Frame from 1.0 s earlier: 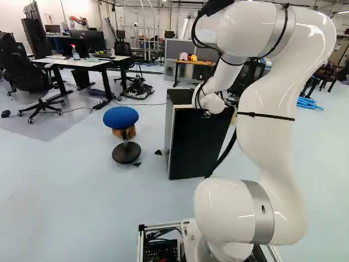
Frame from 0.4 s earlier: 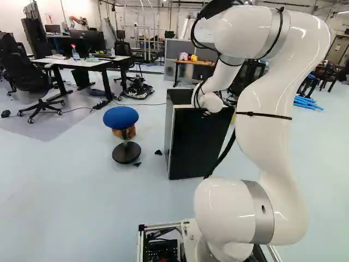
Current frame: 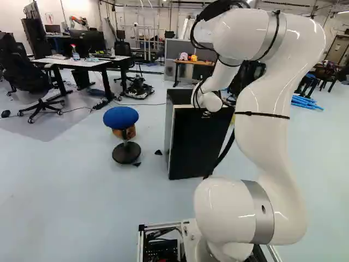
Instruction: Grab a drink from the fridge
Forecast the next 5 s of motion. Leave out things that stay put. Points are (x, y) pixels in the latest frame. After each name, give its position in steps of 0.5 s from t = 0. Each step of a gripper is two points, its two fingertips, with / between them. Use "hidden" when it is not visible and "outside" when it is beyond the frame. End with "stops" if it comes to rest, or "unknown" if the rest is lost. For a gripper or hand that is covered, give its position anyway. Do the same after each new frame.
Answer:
robot's right gripper: (194, 90)/(212, 92) (195, 90)/(212, 93) (195, 91)/(212, 93) (196, 91)/(211, 94) (200, 91)/(207, 92) (201, 87)/(207, 88) (201, 85)/(208, 86) (200, 85)/(207, 86) (198, 87)/(205, 88) (194, 91)/(202, 91) (190, 98)/(198, 99)

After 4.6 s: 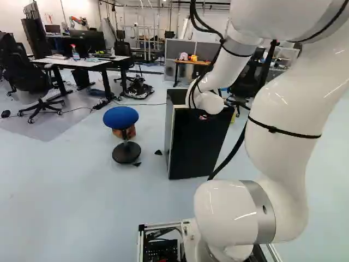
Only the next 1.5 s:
robot's right gripper: (193, 92)/(201, 93) (189, 100)/(198, 101) (187, 109)/(195, 109) (186, 115)/(194, 115)

